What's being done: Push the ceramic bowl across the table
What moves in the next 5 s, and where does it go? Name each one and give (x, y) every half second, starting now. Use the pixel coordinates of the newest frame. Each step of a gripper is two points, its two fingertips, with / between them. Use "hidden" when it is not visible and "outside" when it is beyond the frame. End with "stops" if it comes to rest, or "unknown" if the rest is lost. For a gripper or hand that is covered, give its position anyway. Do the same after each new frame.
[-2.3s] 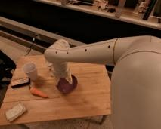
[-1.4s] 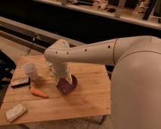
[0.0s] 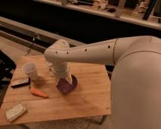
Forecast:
robot's right gripper: (57, 85)/(73, 83) (57, 85)/(73, 83) (57, 85)/(73, 83) (57, 85)/(73, 83) (57, 85)/(73, 83) (59, 78)/(74, 76) (63, 71)/(77, 69) (62, 70)/(76, 67) (61, 69)/(74, 65) (61, 70)/(73, 67) (60, 73)/(73, 70)

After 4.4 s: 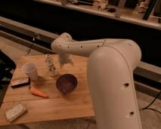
purple ceramic bowl: (67, 84) (67, 84) (67, 84) (68, 84) (69, 88) (70, 92) (70, 94) (70, 97) (71, 102) (73, 106) (76, 110)
robot's right gripper: (61, 70)/(74, 66) (60, 72)/(73, 69) (61, 75)/(73, 72) (61, 78)/(74, 75) (61, 82)/(75, 79) (62, 86)/(75, 82) (61, 88)/(74, 83) (62, 90)/(76, 86) (60, 95)/(75, 89) (64, 99)/(78, 93) (66, 103)/(81, 98)

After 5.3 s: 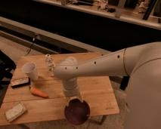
robot's right gripper: (67, 106)/(83, 101) (68, 112)/(85, 106) (67, 99)/(83, 93) (68, 89)/(82, 85) (67, 95)/(81, 91) (68, 102)/(83, 97) (68, 114)/(83, 111) outside/(89, 126) (72, 127)/(88, 125) (72, 127)/(88, 125) (72, 124)/(88, 120)

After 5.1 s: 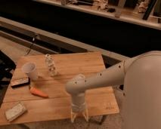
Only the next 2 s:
robot's right gripper: (73, 121)/(89, 117) (74, 90)/(87, 86) (71, 82)/(83, 77) stops

